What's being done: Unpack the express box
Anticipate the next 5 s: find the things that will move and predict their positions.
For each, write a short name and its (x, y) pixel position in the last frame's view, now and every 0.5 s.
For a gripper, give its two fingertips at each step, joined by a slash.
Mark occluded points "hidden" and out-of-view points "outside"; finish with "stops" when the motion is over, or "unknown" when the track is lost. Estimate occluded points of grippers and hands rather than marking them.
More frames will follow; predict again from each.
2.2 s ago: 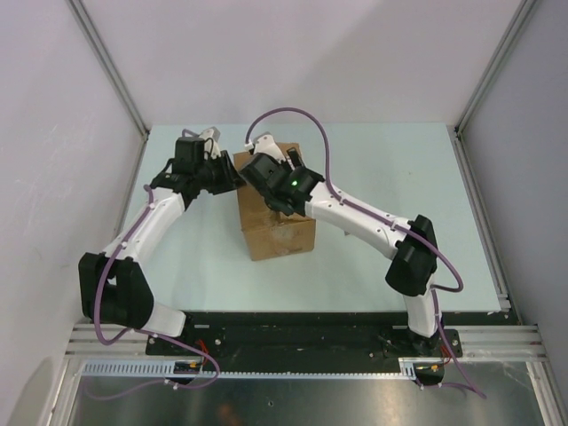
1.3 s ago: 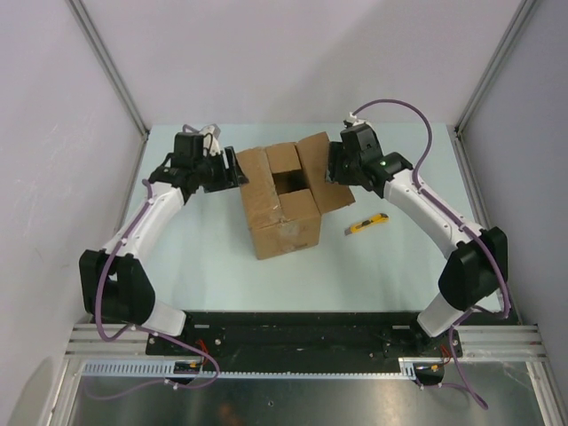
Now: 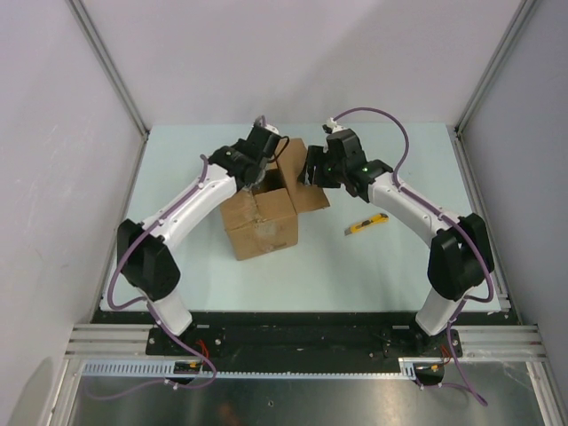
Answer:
brown cardboard box: (263, 201) (261, 200) (259, 200) (257, 200) (254, 200) (254, 201) (253, 201) (259, 198) (270, 192) stops
robot's left gripper: (234, 172)/(247, 177) (212, 163)/(223, 164) (191, 189)/(207, 186) (188, 194)/(210, 187) (183, 198)/(210, 190) (179, 196)/(204, 187) (171, 203)/(196, 194) (180, 219)/(204, 210) (198, 207)/(218, 199) (202, 197)/(222, 189) (210, 182)/(230, 173)
robot's right gripper: (300, 180)/(316, 181) (300, 180)/(316, 181) (301, 179)/(317, 180) (286, 172)/(304, 166) (276, 172)/(294, 163) (258, 176)/(277, 164) (252, 193)/(264, 185) (253, 191)/(267, 183) (255, 186)/(268, 177) (269, 195)/(282, 188) (281, 159)/(303, 151)

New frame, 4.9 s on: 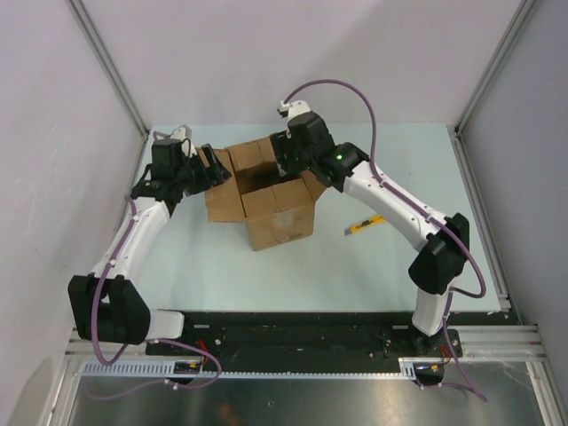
brown cardboard box: (271, 192) (274, 189) (275, 189) (275, 189) (274, 189) (271, 196) (268, 204) (266, 212) stops
robot's left gripper: (209, 182)/(229, 174) (211, 181)/(229, 173) (215, 179)/(225, 175) (214, 180)/(225, 176) (214, 181)/(224, 177) (209, 160)/(230, 156) (262, 158)/(272, 163) (265, 198)/(274, 202) (255, 191)/(266, 195) (230, 165)/(253, 170) (232, 166)/(256, 171)
robot's right gripper: (279, 162)/(300, 154) (287, 170)/(307, 163) (290, 168)/(309, 162) (290, 167)/(313, 160) (298, 167)/(308, 163) (299, 168)/(299, 168) (296, 179)/(296, 179) (295, 187)/(295, 187) (295, 188)/(295, 188) (292, 192)/(292, 192) (292, 192)/(292, 192)

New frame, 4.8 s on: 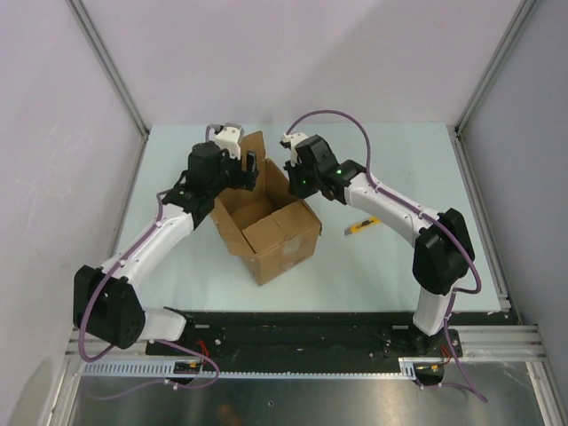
brown cardboard box: (265, 214) (265, 216) (266, 218) (271, 218) (285, 212) (291, 207) (292, 202) stops
blue tube: hidden hidden hidden hidden (298, 229) (306, 223) (306, 220) stops
robot's left gripper: (233, 164)/(257, 170) (230, 166)/(254, 171) (230, 169)/(249, 173) (238, 174)/(246, 176) (249, 180)/(249, 180) (250, 184)/(250, 184) (248, 185)/(248, 185) (245, 185)/(245, 185) stops
robot's right gripper: (292, 192)/(292, 192) (292, 192)/(292, 192) (294, 191)/(294, 191) (296, 189)/(296, 189) (298, 176)/(314, 169) (291, 183)/(291, 183) (302, 208)/(302, 208) (313, 192)/(314, 192) (292, 197)/(296, 193) (297, 195)/(300, 192) (301, 191)/(306, 185)

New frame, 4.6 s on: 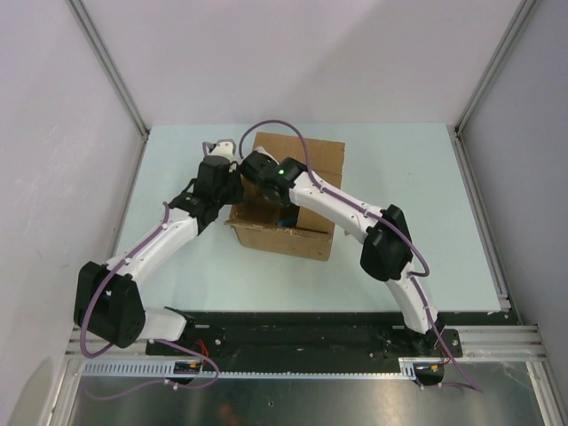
brown cardboard box: (288, 201) (289, 199) (290, 198) (291, 199) (290, 198) (289, 197) (293, 201) (298, 209) stops
blue tube: (300, 220) (303, 219) (307, 217) (307, 218) (305, 217) (304, 216) (304, 220) (306, 229) stops
orange bottle: hidden hidden (305, 228) (305, 229) (303, 229) (302, 228) (302, 232) (303, 240) stops
robot's left gripper: (242, 188)/(242, 188) (244, 187)/(244, 187) (241, 186)/(241, 186) (242, 185)/(242, 185) (243, 185)/(243, 185) (242, 184)/(242, 184) (245, 183)/(245, 183) (254, 186)/(254, 186) (253, 184)/(258, 185) (256, 185)/(260, 186) (258, 186)/(260, 186)
robot's right gripper: (297, 193)/(301, 188) (305, 185)/(310, 179) (334, 186)/(341, 180) (337, 196)/(352, 190) (339, 198)/(339, 198) (322, 200)/(341, 197) (308, 176)/(327, 168) (292, 208)/(306, 195) (299, 231)/(311, 217) (299, 238)/(311, 224) (300, 232)/(312, 219)

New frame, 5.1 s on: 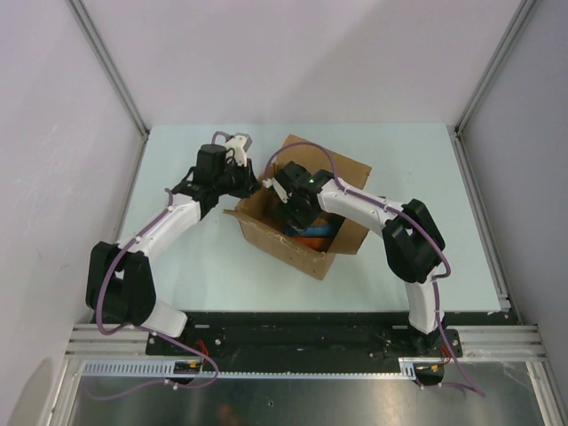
robot's right gripper: (301, 231)/(313, 217) (306, 236)/(318, 221) (310, 237)/(321, 226) (312, 237)/(321, 228) (316, 231)/(319, 229) (315, 198)/(315, 198) (302, 218)/(317, 207) (307, 246)/(325, 228) (312, 238)/(316, 234) (325, 223)/(325, 223) (326, 198)/(326, 198)

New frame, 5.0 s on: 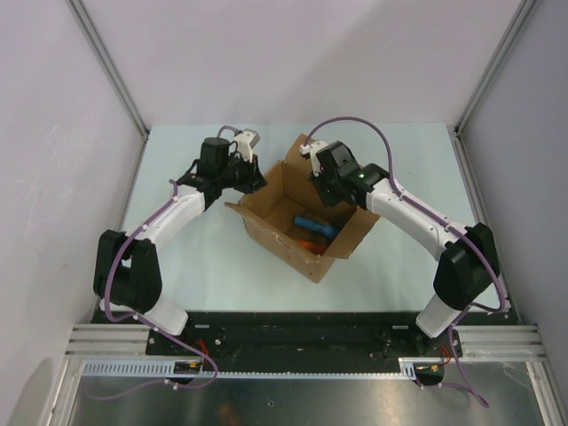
brown cardboard box: (304, 210) (306, 211) (307, 212) (308, 211) (309, 210) (307, 209) (307, 209) (307, 209) (308, 212) (313, 217) (316, 220)
blue tube: (316, 227) (318, 227) (320, 227) (320, 228) (321, 223) (334, 198) (374, 172) (415, 195) (412, 231) stops
robot's left gripper: (265, 182)/(266, 182) (268, 175)/(269, 176) (270, 173)/(271, 174) (271, 173)/(272, 174) (270, 172)/(272, 173) (268, 171)/(270, 172) (270, 170)/(271, 171) (269, 173)/(271, 174) (269, 173)/(270, 173) (276, 174)/(277, 175) (281, 174)/(282, 175)
robot's right gripper: (325, 198)/(325, 198) (312, 202)/(317, 199) (301, 222)/(317, 209) (307, 222)/(313, 217) (310, 218)/(310, 218) (318, 193)/(318, 193) (368, 146)/(368, 146) (430, 176)/(430, 176) (413, 222)/(422, 226) (415, 171)/(437, 182) (316, 189)/(333, 179)

